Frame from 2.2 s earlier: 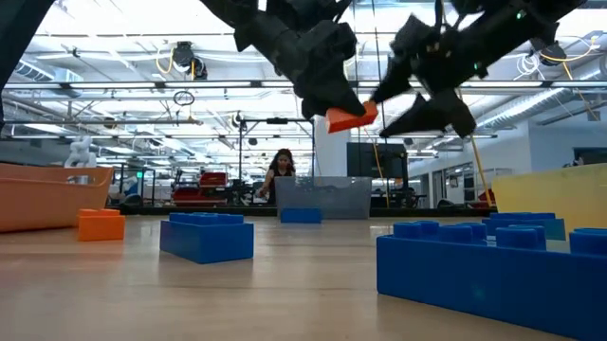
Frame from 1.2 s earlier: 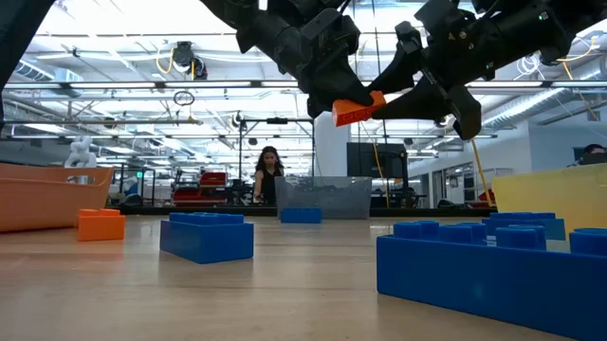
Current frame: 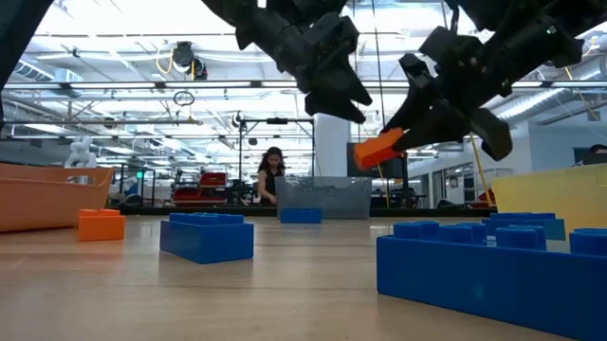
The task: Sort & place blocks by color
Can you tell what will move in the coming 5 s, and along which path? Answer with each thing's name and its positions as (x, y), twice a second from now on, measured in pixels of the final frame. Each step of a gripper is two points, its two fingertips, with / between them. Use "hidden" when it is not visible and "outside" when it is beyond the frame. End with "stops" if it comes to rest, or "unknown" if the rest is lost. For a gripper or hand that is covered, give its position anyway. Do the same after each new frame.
long orange block: (379, 149) (423, 137) (475, 124) (535, 125) (569, 138) hidden hidden hidden hidden hidden hidden
robot's left gripper: (363, 120)/(368, 104) (329, 142)/(336, 139) (319, 156)/(324, 155) (307, 163)/(312, 162) (309, 162)/(313, 161) (293, 179)/(296, 181) (300, 175)/(303, 178) (299, 179)/(299, 184) (300, 182)/(303, 182) (293, 185)/(296, 184) (301, 179)/(305, 177)
robot's right gripper: (391, 145)/(385, 137) (428, 119)/(429, 115) (476, 100)/(476, 106) (545, 104)/(542, 114) (574, 113)/(574, 121) (589, 128)/(587, 136) (589, 117)/(581, 134) (489, 40)/(470, 68) (428, 57)/(424, 72) (421, 91)/(424, 104) (419, 86)/(421, 97)

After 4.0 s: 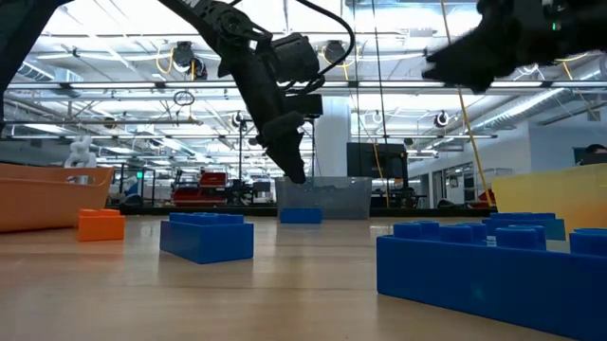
blue block: (301, 216) (301, 216) (301, 216) (301, 216) (301, 216) (301, 216) (301, 216) (301, 216) (305, 216) (314, 217) (313, 193)
robot's left gripper: (300, 182)/(303, 182) (293, 185)/(296, 184) (301, 179)/(305, 177) (303, 178)/(307, 176) (300, 182)/(303, 182) (304, 180)/(305, 181) (299, 190)/(300, 192) (294, 211)/(296, 213) (296, 223)/(298, 225) (303, 223)/(305, 224) (308, 186)/(310, 188)
robot's right gripper: (428, 57)/(424, 72) (421, 91)/(424, 104) (419, 86)/(421, 97) (415, 86)/(419, 98) (411, 83)/(414, 96) (396, 99)/(400, 111) (392, 81)/(395, 95) (392, 75)/(394, 89) (392, 78)/(394, 92) stops

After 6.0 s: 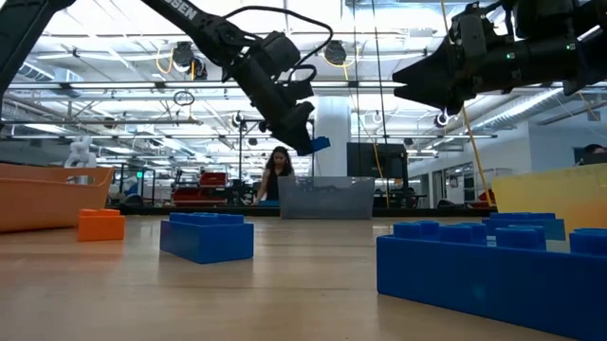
robot's left gripper: (306, 152)/(313, 152) (302, 153)/(316, 153) (331, 139)/(344, 135) (358, 138)/(370, 131) (365, 76)/(372, 60) (360, 92)/(365, 79) (356, 94)/(365, 84) (359, 92)/(366, 82) (363, 90)/(368, 77) (357, 105)/(361, 94) (351, 117)/(354, 107)
robot's right gripper: (392, 77)/(394, 90) (392, 77)/(394, 91) (393, 85)/(395, 97) (399, 102)/(398, 112) (402, 102)/(399, 114) (397, 100)/(396, 112) (397, 101)/(396, 112) (396, 102)/(397, 113) (406, 99)/(401, 112) (455, 117)/(435, 128) (535, 176)/(491, 180)

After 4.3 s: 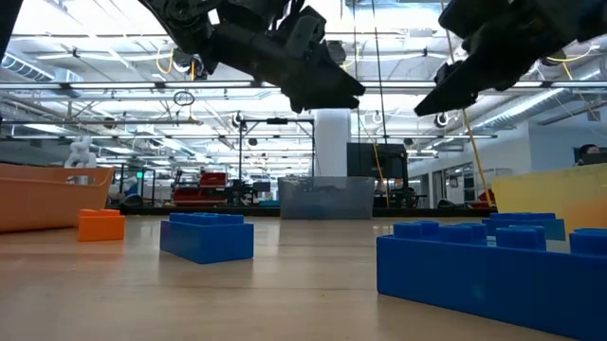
blue block: (524, 226) (524, 226) (524, 226) (523, 226) (517, 226) (493, 224) (446, 202) (367, 138) (348, 129) (341, 159) (340, 160)
robot's left gripper: (358, 102)/(362, 90) (352, 115)/(356, 105) (351, 117)/(354, 108) (351, 117)/(354, 108) (350, 118)/(354, 108) (348, 121)/(352, 112) (347, 121)/(352, 113) (347, 86)/(351, 78) (328, 96)/(334, 89) (320, 103)/(327, 97) (321, 101)/(327, 95)
robot's right gripper: (433, 96)/(418, 110) (506, 175)/(471, 178) (561, 196)/(512, 196) (549, 221)/(503, 217) (543, 251)/(503, 243) (522, 244)/(498, 239) (457, 206)/(443, 201) (369, 145)/(371, 144) (354, 137)/(359, 135) (349, 166)/(354, 164) (348, 168)/(354, 166)

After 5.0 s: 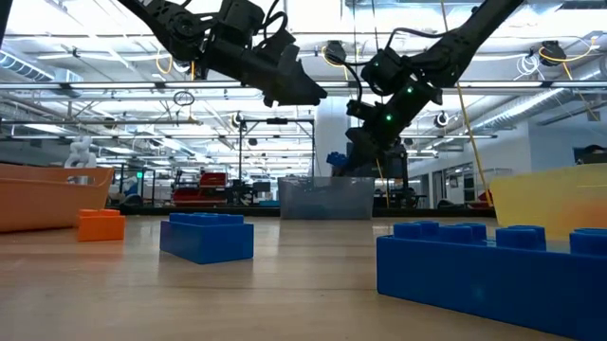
robot's left gripper: (321, 101)/(327, 95) (320, 105)/(326, 99) (317, 113)/(322, 108) (325, 107)/(330, 100) (331, 108)/(334, 99) (336, 102)/(337, 91) (336, 102)/(337, 91) (333, 106)/(335, 95) stops
robot's right gripper: (348, 168)/(354, 166) (346, 166)/(356, 164) (351, 129)/(358, 129) (465, 101)/(457, 119) outside outside outside outside outside outside outside

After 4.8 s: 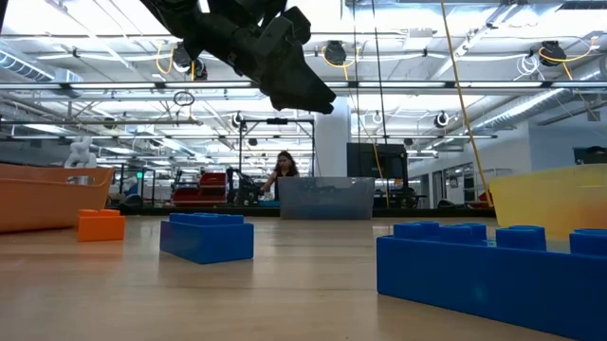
orange block: hidden hidden hidden hidden (605, 117) (587, 124) hidden hidden hidden hidden hidden
robot's right gripper: outside outside outside outside outside (558, 119)/(568, 119) (592, 155)/outside (528, 139)/(548, 145) (513, 175)/(524, 180) (520, 179)/(531, 181) (502, 178)/(515, 177)

